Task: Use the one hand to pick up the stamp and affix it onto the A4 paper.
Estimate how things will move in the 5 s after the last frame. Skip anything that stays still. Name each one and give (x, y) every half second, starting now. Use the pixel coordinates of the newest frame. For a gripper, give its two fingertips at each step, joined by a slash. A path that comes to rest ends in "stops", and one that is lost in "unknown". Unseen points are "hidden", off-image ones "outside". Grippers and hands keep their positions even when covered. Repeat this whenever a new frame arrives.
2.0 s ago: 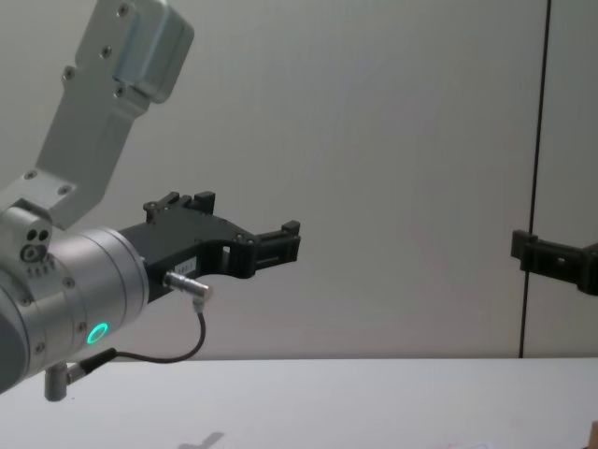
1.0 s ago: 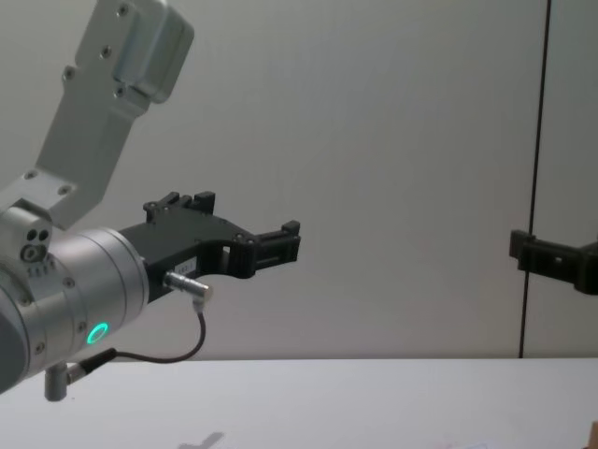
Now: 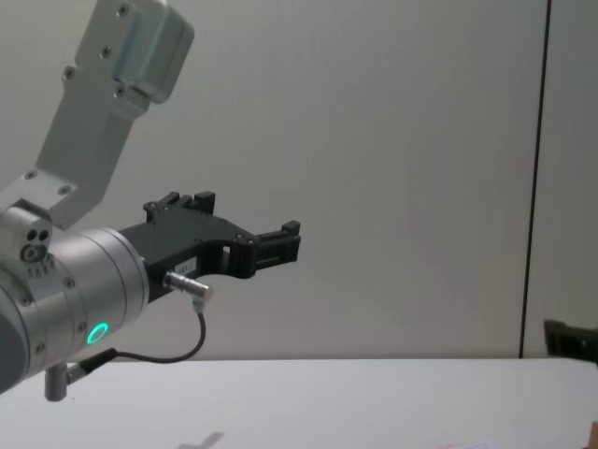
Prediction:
wooden stamp: (594, 437) (594, 437) (594, 437) (594, 437) (594, 437) (596, 441) hidden (588, 426) (542, 355) (493, 365) (465, 422)
right gripper: (549, 336)/(596, 323) (560, 366)/(596, 354) (566, 400)/(596, 388) (585, 428)/(596, 417) outside outside outside outside (519, 312)/(544, 307) (487, 352)/(512, 346) (461, 412)/(484, 403)

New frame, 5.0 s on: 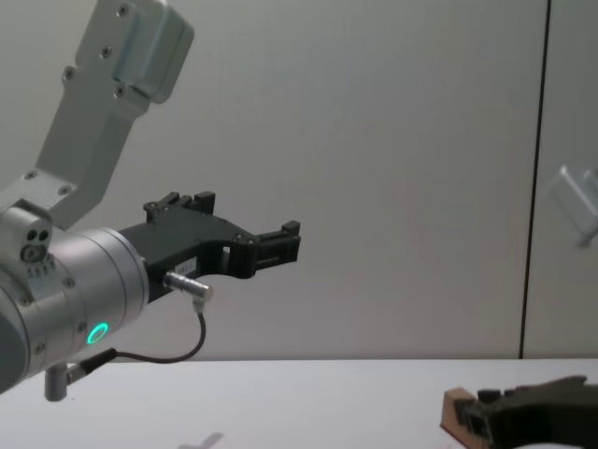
wooden stamp: (465, 422) (456, 446) (448, 447) (440, 447) (440, 440) (461, 392) (518, 310) (591, 347) hidden hidden (596, 439)
right gripper: (461, 412)/(484, 403) (451, 446)/(475, 436) (445, 447)/(466, 447) (440, 447)/(462, 447) (439, 440)/(462, 439) (454, 388)/(479, 380) (510, 299)/(535, 295) (587, 339)/(596, 334) outside outside (587, 407)/(596, 400)

